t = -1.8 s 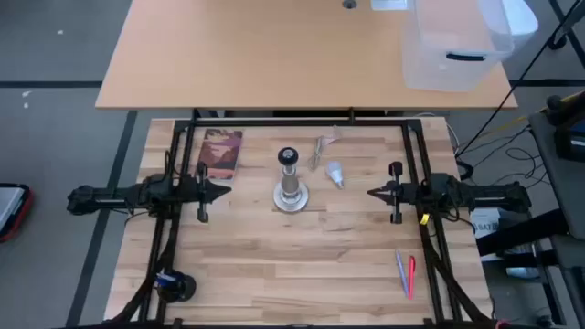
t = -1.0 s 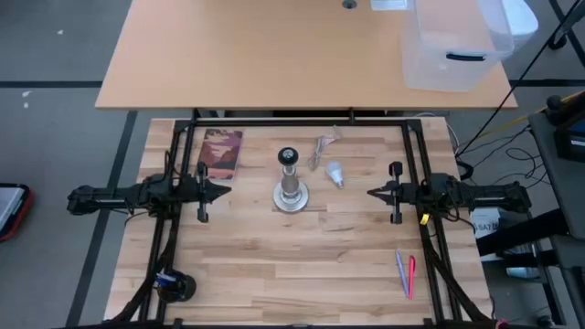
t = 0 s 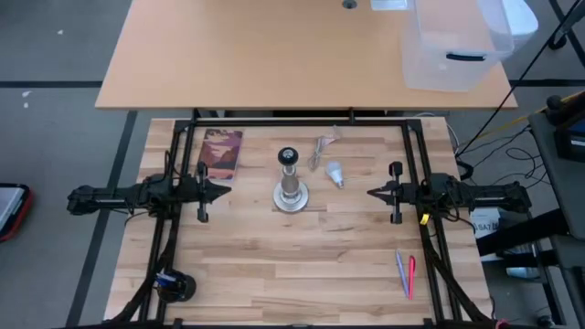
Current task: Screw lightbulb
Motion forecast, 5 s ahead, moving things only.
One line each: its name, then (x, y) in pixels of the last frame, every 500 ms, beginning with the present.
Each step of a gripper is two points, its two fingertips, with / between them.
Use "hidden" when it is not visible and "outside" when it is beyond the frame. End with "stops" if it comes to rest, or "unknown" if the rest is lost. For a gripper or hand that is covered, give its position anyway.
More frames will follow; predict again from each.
robot's left gripper: (232, 191)/(232, 191) (232, 191)/(232, 191) (232, 191)/(232, 191) (232, 191)/(232, 191) (230, 188)/(230, 188) (215, 175)/(215, 175) (203, 166)/(203, 166) (208, 163)/(208, 163) (221, 172)/(221, 172) (226, 176)/(226, 176) (227, 178)/(227, 178)
robot's right gripper: (367, 193)/(367, 192) (370, 189)/(369, 189) (381, 172)/(381, 172) (366, 157)/(366, 157) (354, 165)/(354, 165) (344, 150)/(344, 150) (334, 144)/(334, 143) (331, 136)/(331, 135) (337, 154)/(345, 148) (326, 168)/(343, 156) (324, 175)/(340, 163)

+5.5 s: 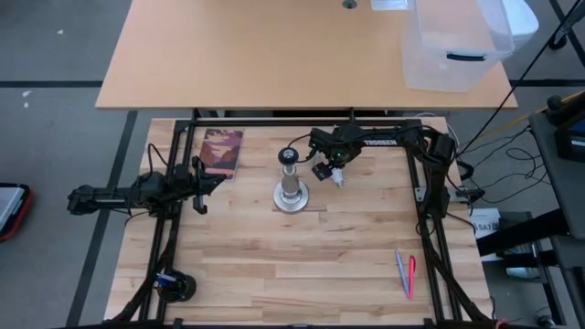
white light bulb: (335, 174) (336, 166) (334, 139) (328, 114) (320, 119) (310, 132) (300, 136) (291, 136) (285, 134) (287, 137) (287, 141)
robot's left gripper: (227, 178)/(227, 178) (227, 178)/(227, 178) (227, 178)/(227, 178) (227, 174)/(227, 174) (226, 173)/(226, 173) (226, 173)/(226, 173) (226, 173)/(226, 173) (228, 172)/(228, 173) (243, 164)/(244, 174) (268, 159)/(272, 176) (284, 164)/(287, 181)
robot's right gripper: (325, 173)/(337, 165) (325, 165)/(335, 158) (321, 136)/(332, 129) (326, 112)/(336, 101) (312, 126)/(319, 108) (308, 142)/(310, 121) (298, 143)/(300, 122) (284, 139)/(287, 118) (281, 140)/(284, 120) (284, 144)/(286, 125) (284, 149)/(285, 129)

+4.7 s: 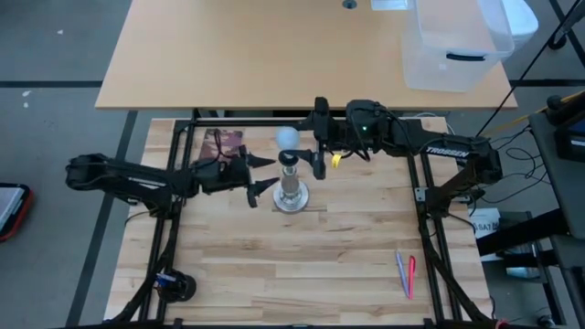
white light bulb: (287, 140) (287, 142) (285, 142) (285, 142) (287, 139) (289, 137) (289, 140) (286, 145) (283, 150) (279, 151) (285, 175)
robot's left gripper: (276, 161)/(280, 178) (288, 166)/(291, 183) (298, 169)/(301, 186) (298, 170)/(299, 178) stops
robot's right gripper: (284, 149)/(285, 128) (284, 150)/(285, 130) (281, 151)/(283, 131) (282, 151)/(283, 131) (282, 149)/(285, 130) (283, 149)/(289, 130) (280, 150)/(290, 133) (276, 153)/(287, 137) (273, 161)/(286, 140) stops

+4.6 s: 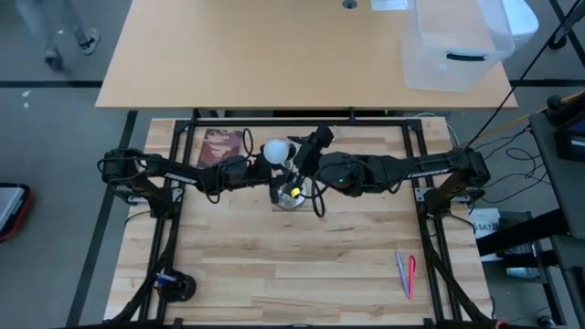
white light bulb: (278, 152) (286, 180) (294, 209) (346, 219) (394, 222) (401, 233) (398, 246) hidden (394, 222) hidden hidden
robot's right gripper: (275, 159)/(288, 137) (275, 158)/(288, 136) (276, 157)/(290, 135) (280, 167)/(292, 145) (342, 186)/(362, 178) (353, 222)/(371, 213) (373, 251)/(388, 237) (389, 268)/(407, 257) (389, 255)/(406, 245) (394, 228)/(406, 212) (370, 205)/(390, 203)

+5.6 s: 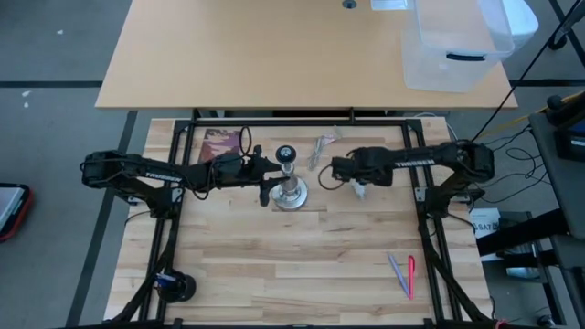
white light bulb: (357, 185) (356, 191) (356, 194) (352, 193) (349, 180) (345, 147) (334, 127) (311, 125) (286, 132) stops
robot's right gripper: (349, 176)/(368, 178) (346, 185)/(364, 185) (347, 187)/(361, 187) (344, 186)/(358, 186) (335, 175)/(349, 175) (328, 141)/(342, 140) (329, 122)/(339, 112) (307, 124)/(315, 109) (269, 134)/(278, 118) (271, 135)/(281, 119) (273, 135)/(286, 122)

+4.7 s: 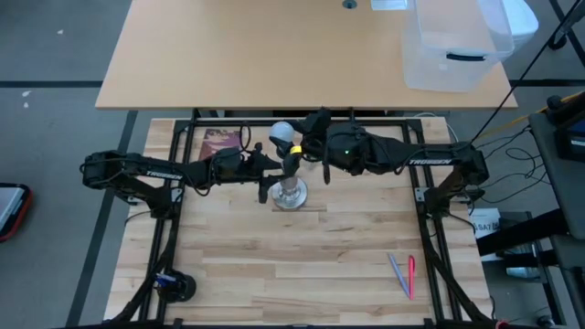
robot's right gripper: (272, 134)/(283, 120) (277, 136)/(291, 124) (274, 135)/(289, 125) (275, 138)/(292, 130) (274, 141)/(291, 132) (272, 146)/(292, 134) (271, 147)/(291, 135) (270, 147)/(290, 134) (269, 148)/(291, 133) (268, 149)/(293, 132) (275, 148)/(300, 130)

